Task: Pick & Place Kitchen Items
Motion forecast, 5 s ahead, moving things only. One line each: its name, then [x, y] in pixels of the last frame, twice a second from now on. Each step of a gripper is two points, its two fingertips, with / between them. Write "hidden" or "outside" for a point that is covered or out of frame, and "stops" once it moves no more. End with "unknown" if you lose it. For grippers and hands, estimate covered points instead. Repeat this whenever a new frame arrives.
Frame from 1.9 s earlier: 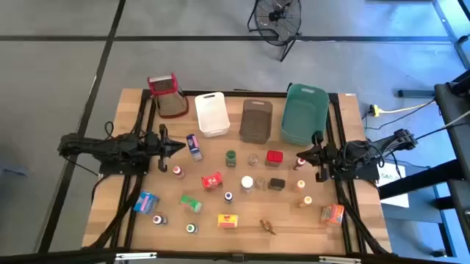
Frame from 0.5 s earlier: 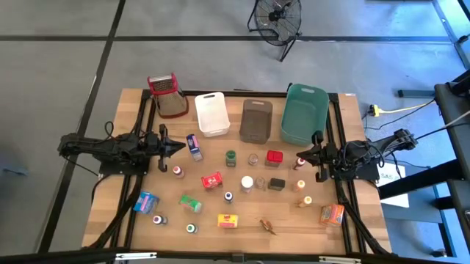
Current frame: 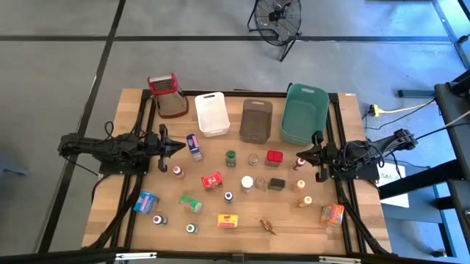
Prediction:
robot's right gripper: [297, 155]/[297, 154] [297, 155]/[297, 154] [301, 149]/[301, 148] [301, 154]/[301, 141] [301, 140]/[307, 130] [306, 154]/[315, 147] [305, 158]/[315, 153] [298, 162]/[309, 156] [297, 164]/[307, 158] [296, 166]/[306, 160] [299, 169]/[310, 164]

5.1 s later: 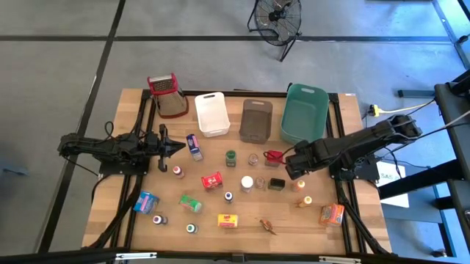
robot's left gripper: [186, 145]/[186, 146] [186, 145]/[186, 146] [186, 145]/[186, 146] [186, 145]/[186, 146] [186, 145]/[186, 146] [186, 145]/[186, 146] [186, 145]/[186, 145] [185, 141]/[185, 141] [182, 137]/[182, 137] [187, 141]/[186, 146] [207, 144]/[206, 153]
robot's right gripper: [299, 170]/[310, 164] [297, 170]/[307, 165] [294, 167]/[304, 162] [295, 165]/[303, 161] [296, 164]/[301, 162] [298, 166]/[303, 162] [278, 161]/[280, 155] [251, 176]/[251, 170] [241, 177]/[241, 170] [240, 175]/[240, 168] [234, 172]/[233, 165]

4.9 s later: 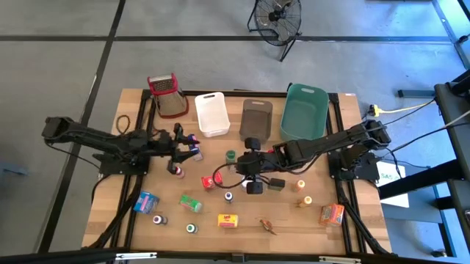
small red bottle with white cap: hidden [233, 166] [231, 163] [229, 160] [226, 157] [224, 155] [222, 152] [204, 153] [200, 155] [203, 155] [206, 155]
robot's left gripper: [202, 144]/[201, 152] [219, 154]/[218, 163] [228, 161]/[226, 170] [232, 158]/[231, 167] [232, 160]/[231, 166] [231, 158]/[230, 165] [223, 149]/[223, 156] [212, 152]/[210, 160] [210, 153]/[208, 161] [213, 153]/[211, 161] [215, 154]/[213, 161]
robot's right gripper: [236, 172]/[236, 165] [229, 169]/[229, 162] [230, 165]/[229, 158] [229, 163]/[229, 156] [229, 164]/[229, 155] [219, 163]/[219, 153] [227, 166]/[231, 156] [224, 167]/[229, 156] [211, 165]/[216, 146] [205, 165]/[206, 148] [201, 166]/[202, 150]

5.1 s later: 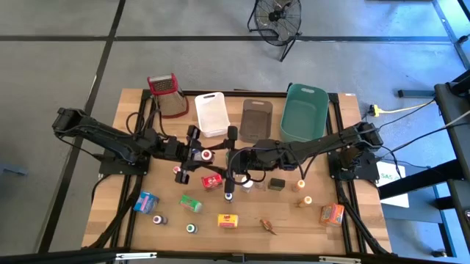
small red bottle with white cap: [206, 155] [209, 157] [223, 153] [225, 154] [224, 155] [223, 154] [223, 153] [224, 153] [226, 144] [212, 109] [210, 106]
robot's left gripper: [215, 154]/[213, 162] [216, 153]/[214, 164] [218, 146]/[217, 159] [218, 149]/[216, 164] [223, 145]/[222, 160] [224, 145]/[223, 158] [225, 144]/[225, 155] [225, 146]/[225, 153] [226, 138]/[227, 145] [212, 100]/[215, 105] [201, 94]/[204, 97]
robot's right gripper: [201, 165]/[202, 151] [202, 163]/[203, 156] [223, 151]/[225, 145] [222, 155]/[224, 150] [220, 156]/[221, 150] [220, 156]/[221, 150] [220, 156]/[221, 150] [220, 156]/[222, 150] [232, 154]/[237, 142] [245, 159]/[250, 146] [248, 154]/[253, 142]

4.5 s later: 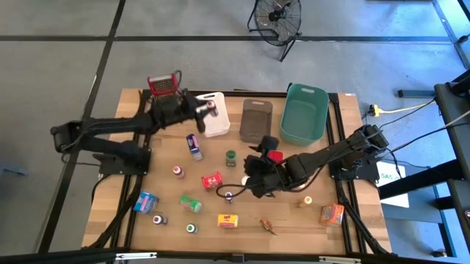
small red bottle with white cap: [212, 109] [210, 106] [207, 104] [206, 103] [211, 105] [215, 110] [217, 114] stops
robot's left gripper: [212, 100]/[215, 105] [201, 94]/[204, 97] [202, 93]/[205, 96] [204, 95]/[207, 98] [214, 99]/[217, 103] [218, 104]/[220, 107] [219, 108]/[222, 112] [219, 106]/[223, 112] [219, 103]/[223, 110] [220, 127]/[220, 137] [208, 134]/[209, 145]
robot's right gripper: [245, 159]/[250, 146] [248, 154]/[253, 142] [247, 154]/[253, 143] [247, 154]/[253, 143] [247, 154]/[253, 143] [247, 154]/[252, 143] [247, 154]/[252, 143] [247, 153]/[252, 142] [247, 153]/[252, 142] [241, 173]/[242, 160] [232, 163]/[232, 150]

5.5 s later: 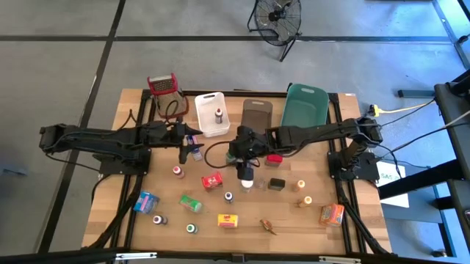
robot's right gripper: [228, 165]/[229, 151] [228, 158]/[229, 142] [229, 163]/[229, 147] [231, 164]/[231, 151] [230, 162]/[230, 153] [237, 152]/[238, 143] [247, 121]/[250, 113] [247, 115]/[250, 108] [247, 108]/[252, 102] [246, 108]/[252, 102] [245, 112]/[250, 106]

